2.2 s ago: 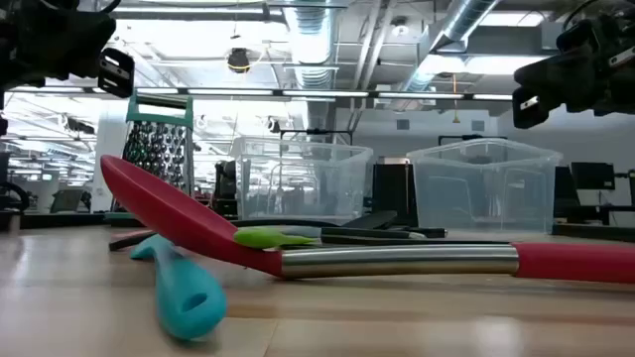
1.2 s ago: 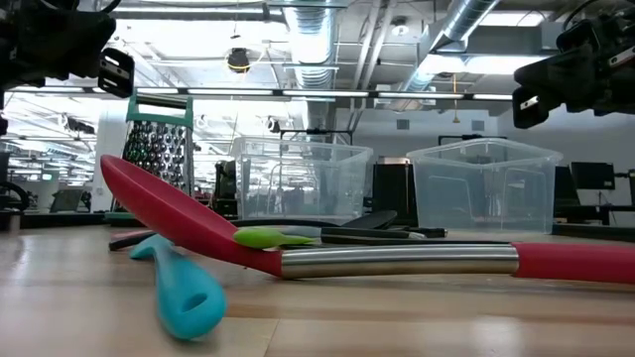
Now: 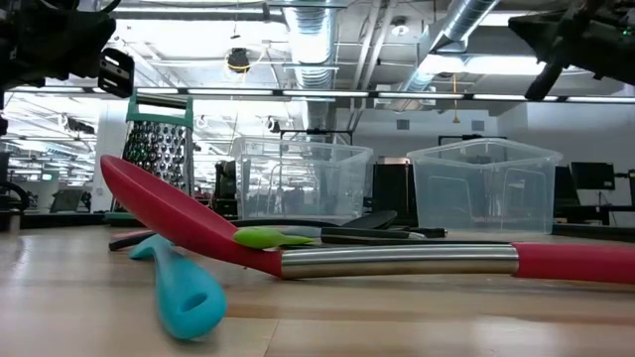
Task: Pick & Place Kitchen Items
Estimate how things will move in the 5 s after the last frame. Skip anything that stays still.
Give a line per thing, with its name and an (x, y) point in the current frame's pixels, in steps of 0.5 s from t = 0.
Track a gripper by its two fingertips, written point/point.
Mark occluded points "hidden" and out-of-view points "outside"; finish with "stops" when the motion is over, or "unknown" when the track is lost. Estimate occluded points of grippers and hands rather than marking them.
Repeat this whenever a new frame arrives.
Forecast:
short black tool with metal tip: (373, 233) (373, 233) (373, 233) (373, 233) (373, 233) (373, 233) (372, 233) (370, 232) (367, 232) (351, 203) (335, 175)
black utensil with silver end cap: (382, 231) (382, 231) (382, 231) (382, 231) (382, 231) (382, 231) (390, 230) (409, 228) (429, 228) (422, 232) (415, 235)
robot's left gripper: (112, 26)/(111, 25) (112, 26)/(111, 24) (112, 26)/(111, 25) (112, 26)/(111, 25) (113, 27)/(111, 26) (116, 38)/(115, 37) (119, 40)/(117, 39) (119, 39)/(117, 38) (112, 10)/(111, 9) (113, 6)/(111, 5) (113, 5)/(111, 4)
robot's right gripper: (506, 21)/(506, 21) (480, 17)/(481, 20) (390, 24)/(392, 34) (384, 85)/(390, 93) (364, 176)/(374, 178) (362, 228)/(373, 224) (345, 242)/(358, 238) (343, 242)/(349, 241) (339, 242)/(345, 241) (326, 225)/(331, 224) (308, 169)/(313, 170)

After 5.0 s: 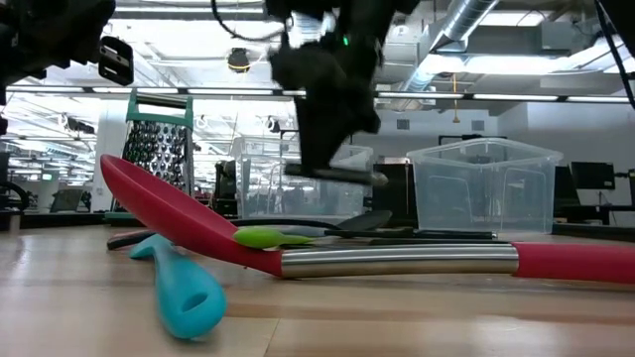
robot's right gripper: (308, 169)/(313, 170) outside outside outside outside outside outside outside outside outside outside

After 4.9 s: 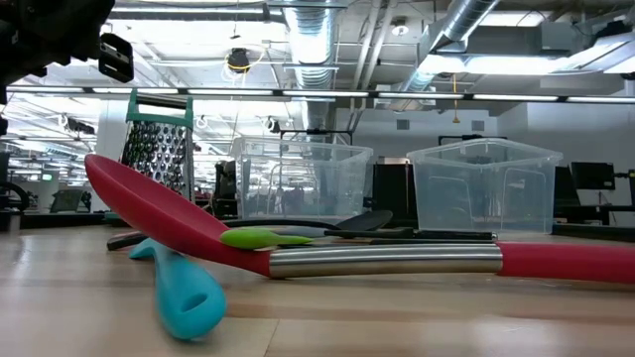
robot's right gripper: outside outside outside outside outside outside outside outside (391, 34)/(397, 47) (359, 20)/(361, 55) (386, 124)/(372, 148)

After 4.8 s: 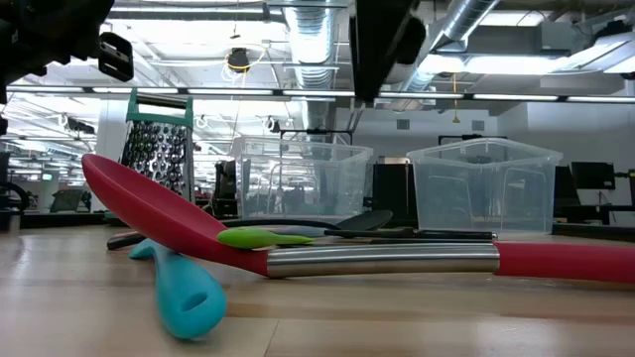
red serving spoon with steel shaft: (352, 238) (352, 238) (357, 213) (362, 188) (367, 164) (356, 117) (346, 71) (340, 54) (346, 117) (349, 129) (347, 140)
green silicone spatula: (261, 238) (261, 238) (264, 219) (268, 199) (271, 179) (257, 201) (243, 223) (232, 240) stops
robot's right gripper: (370, 75)/(364, 106) (417, 190)/(388, 200) (449, 290)/(415, 281) (439, 296)/(429, 292) (372, 177)/(369, 180) (325, 15)/(324, 26) outside/(330, 3) (345, 67)/(346, 65) (355, 129)/(353, 125) (362, 128)/(360, 125) (359, 133)/(356, 127)

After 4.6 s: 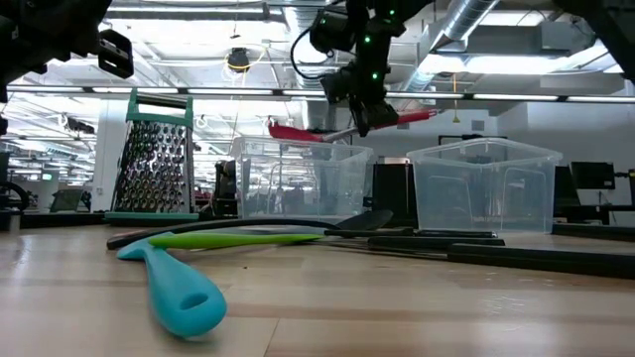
red serving spoon with steel shaft: (350, 129) (347, 143) (343, 157) (339, 171) (339, 171) (339, 171) (340, 170) (340, 168) (337, 165) (323, 157) (320, 159)
robot's right gripper: (362, 132)/(360, 128) (357, 134)/(354, 128) (323, 85)/(325, 72) (355, 32)/(371, 36) (380, 62)/(403, 65) (391, 94)/(415, 95) (376, 103)/(400, 112) (369, 117)/(386, 124) (368, 116)/(372, 118) (348, 102)/(352, 105) (354, 115)/(358, 118)

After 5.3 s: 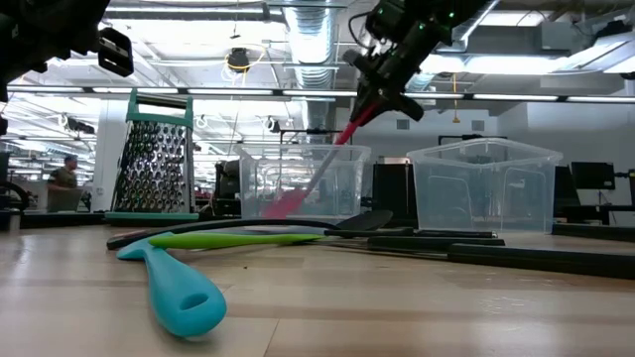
red serving spoon with steel shaft: (321, 167) (312, 173) (314, 178) stops
black utensil with silver end cap: (415, 235) (415, 235) (415, 235) (415, 235) (415, 235) (415, 235) (415, 235) (421, 236) (436, 237) (443, 238) (443, 238)
black serving spoon: (255, 224) (255, 224) (255, 224) (255, 224) (255, 224) (255, 224) (254, 224) (263, 199) (284, 136) (300, 49) (307, 44)
robot's right gripper: (352, 121)/(356, 124) (342, 131)/(349, 136) (338, 113)/(359, 129) (384, 46)/(406, 70) (302, 24)/(315, 65) (206, 136)/(213, 146) (200, 217)/(201, 213) (204, 238)/(207, 237) (199, 169)/(201, 172) outside outside

